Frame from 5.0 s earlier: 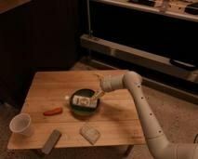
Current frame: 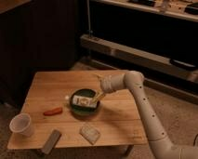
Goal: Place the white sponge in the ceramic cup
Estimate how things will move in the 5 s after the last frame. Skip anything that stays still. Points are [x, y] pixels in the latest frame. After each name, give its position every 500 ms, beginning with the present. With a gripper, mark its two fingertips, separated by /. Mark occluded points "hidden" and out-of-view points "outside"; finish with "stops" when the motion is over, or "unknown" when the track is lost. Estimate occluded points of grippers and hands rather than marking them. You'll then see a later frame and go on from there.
robot's right gripper: [93, 78]/[92, 101] [93, 79]/[92, 101] [93, 80]/[92, 102] [93, 80]/[92, 103] [93, 79]/[93, 102] [91, 78]/[93, 101] [91, 78]/[93, 101] [90, 77]/[92, 100] [89, 77]/[92, 101] [89, 79]/[89, 102] [89, 80]/[88, 103]

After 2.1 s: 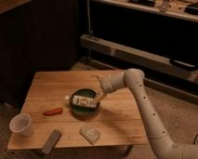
robot's right gripper: [92, 79]/[93, 102] [91, 78]/[93, 101] [91, 78]/[93, 101] [89, 76]/[91, 99] [90, 78]/[92, 102] [88, 79]/[88, 102] [90, 80]/[88, 103] [91, 83]/[87, 107] [89, 86]/[86, 110] [89, 87]/[79, 110] [92, 92]/[76, 112]

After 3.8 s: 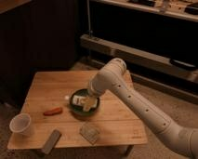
robot's right gripper: [89, 84]/[86, 108] [89, 86]/[82, 110] [90, 90]/[76, 111] [96, 99]/[78, 117] [103, 108]/[81, 122] [101, 107]/[81, 124] [102, 109]/[80, 123] [102, 109]/[81, 124] [102, 109]/[81, 125] stops

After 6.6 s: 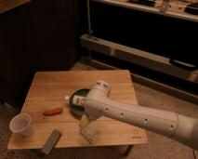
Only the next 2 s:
robot's right gripper: [103, 110]/[83, 126] [103, 110]/[83, 126] [102, 111]/[83, 127] [100, 115]/[81, 132] [94, 117]/[76, 135]

